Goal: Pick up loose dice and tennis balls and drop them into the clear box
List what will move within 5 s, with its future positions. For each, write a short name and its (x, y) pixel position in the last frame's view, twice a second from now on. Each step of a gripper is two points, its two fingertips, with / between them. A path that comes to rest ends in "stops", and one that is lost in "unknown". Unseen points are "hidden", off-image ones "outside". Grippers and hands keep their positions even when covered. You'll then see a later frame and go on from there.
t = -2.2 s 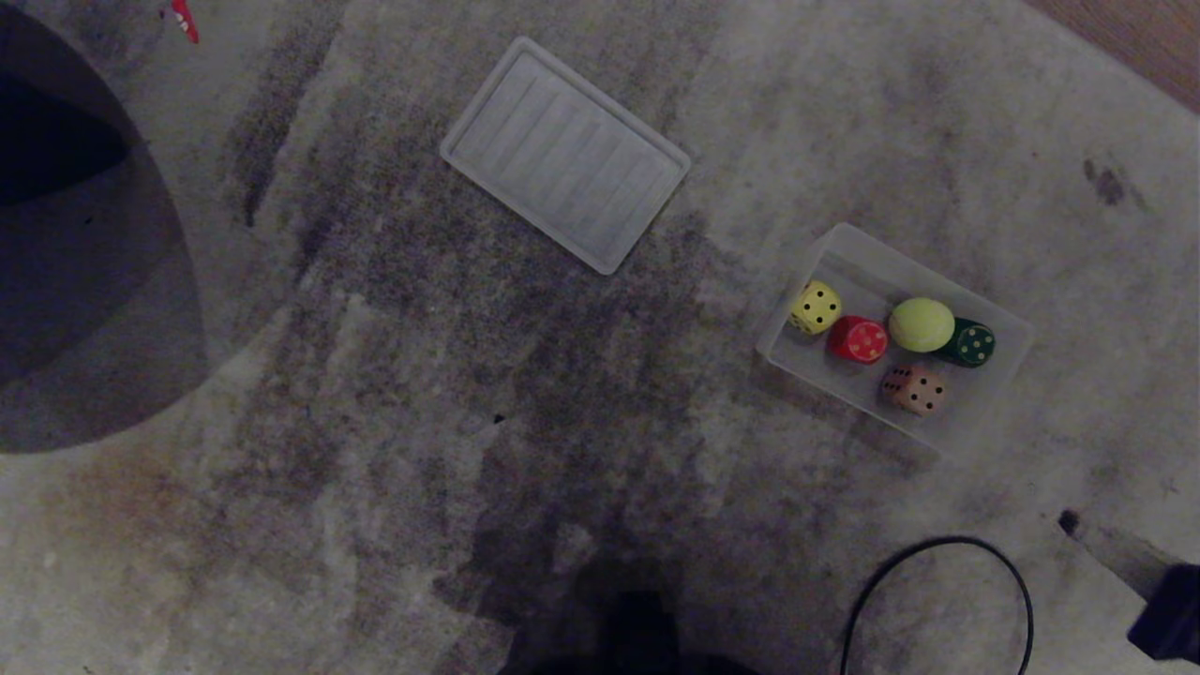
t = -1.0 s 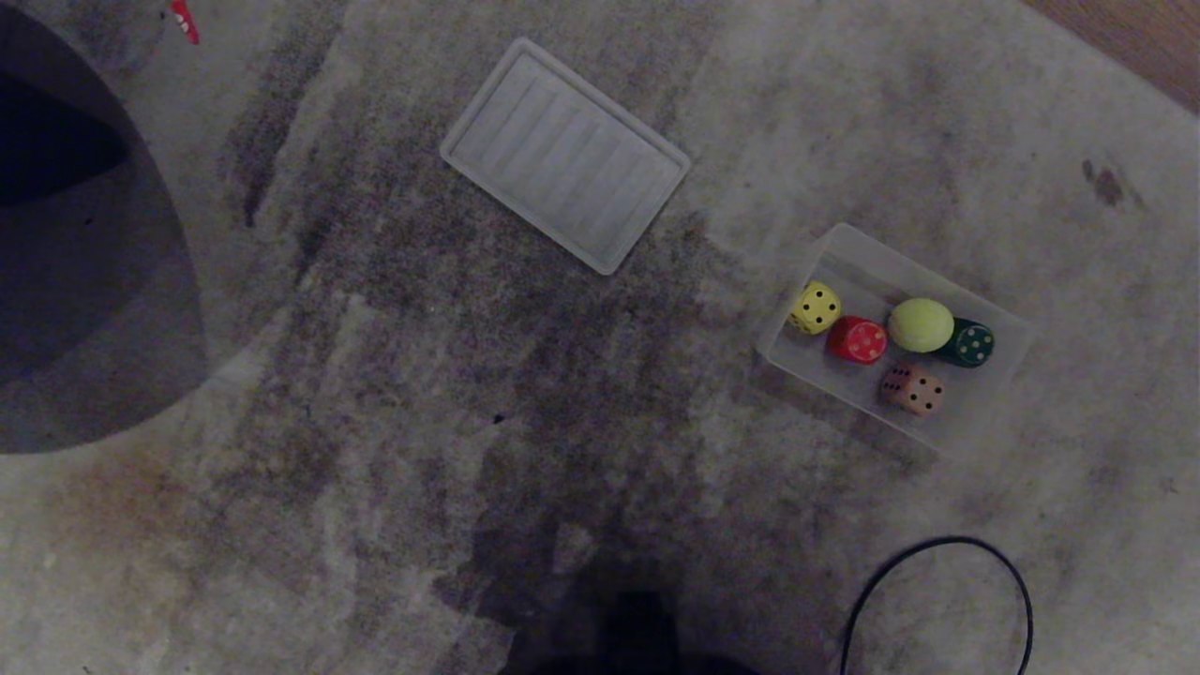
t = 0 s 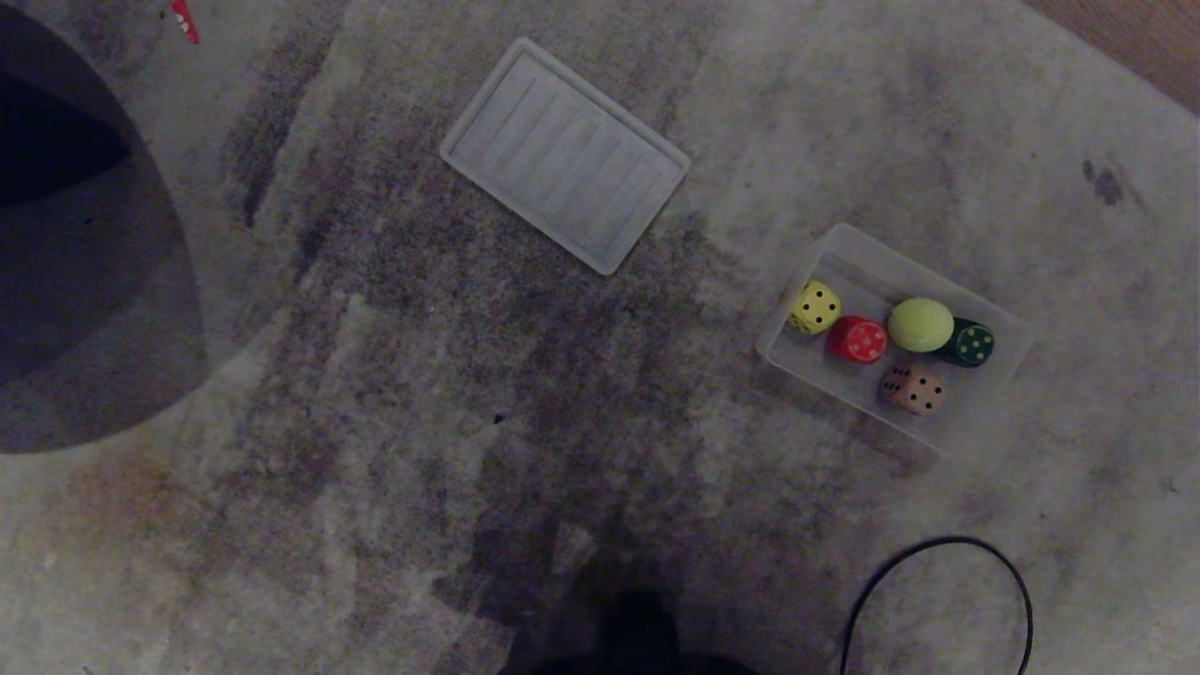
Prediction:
yellow-green tennis ball: hidden hidden hidden hidden hidden hidden (51, 296) (105, 318) (151, 340) (183, 360) (204, 376)

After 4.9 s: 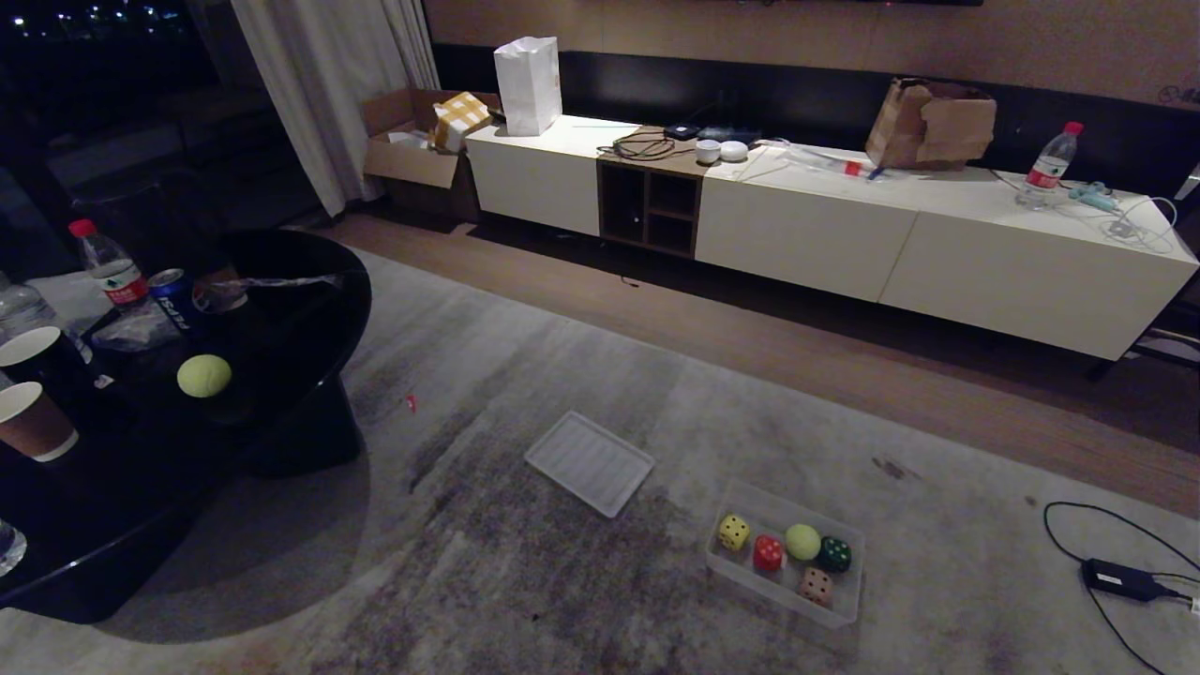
yellow-green tennis ball: (204, 375) (215, 373) (373, 318) (523, 285) (602, 288) (681, 290) (753, 298) (772, 338) (792, 378) (814, 423) (843, 484)

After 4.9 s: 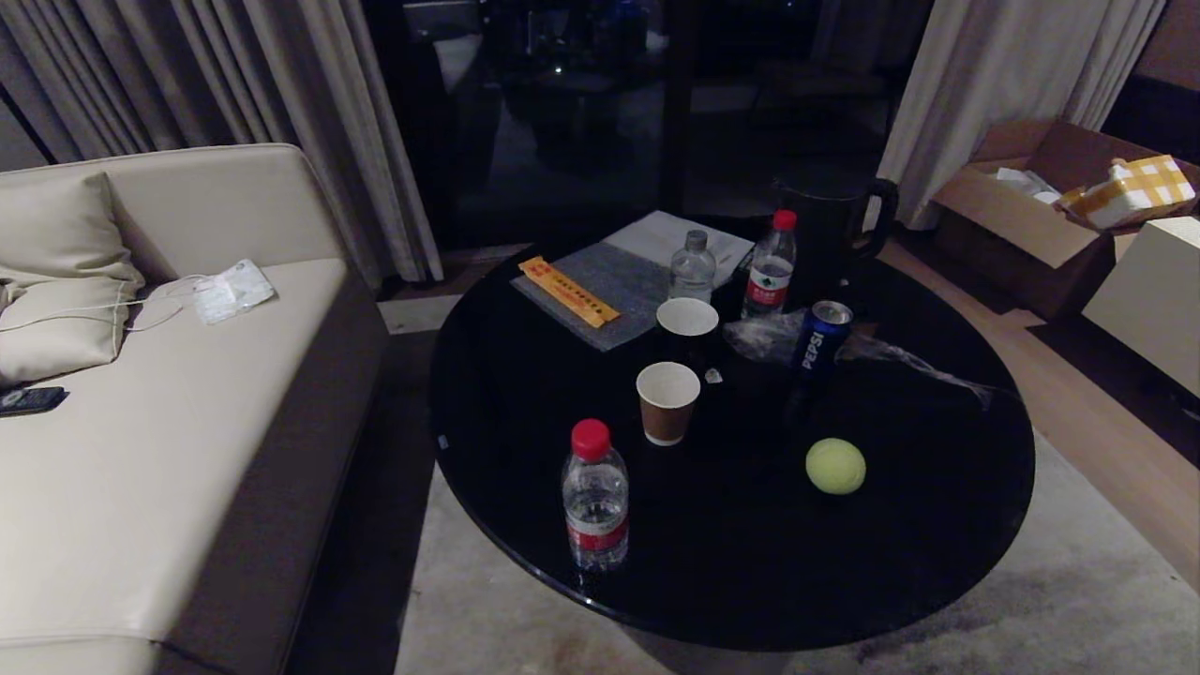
yellow-green tennis ball: (834, 467) (866, 530) stops
robot's right gripper: outside outside outside outside (994, 471)/(995, 471) (862, 471)/(890, 469) (852, 499)/(910, 485) (843, 527)/(906, 503) (840, 552)/(904, 525) (835, 558)/(899, 530) (826, 554)/(884, 529)

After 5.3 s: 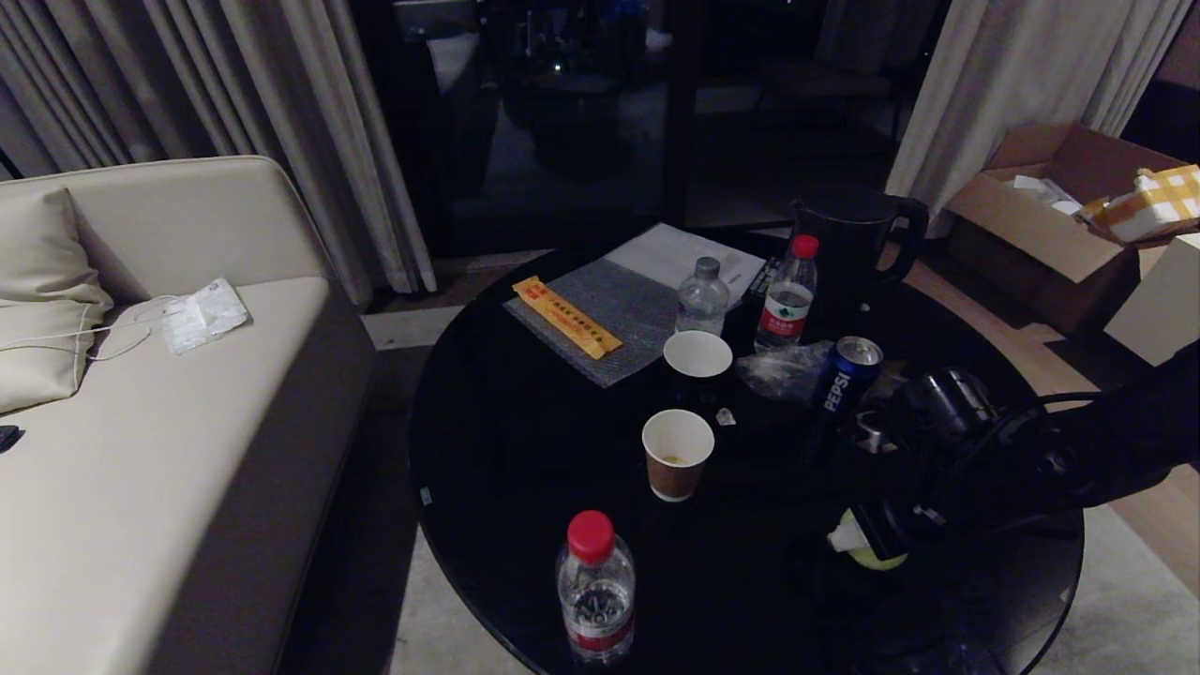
yellow-green tennis ball: (874, 536) (932, 530) (1074, 578) hidden hidden hidden hidden hidden hidden hidden hidden
robot's right gripper: (841, 546)/(880, 529) (886, 534)/(930, 517) (1009, 568)/(1066, 555) outside outside outside stops

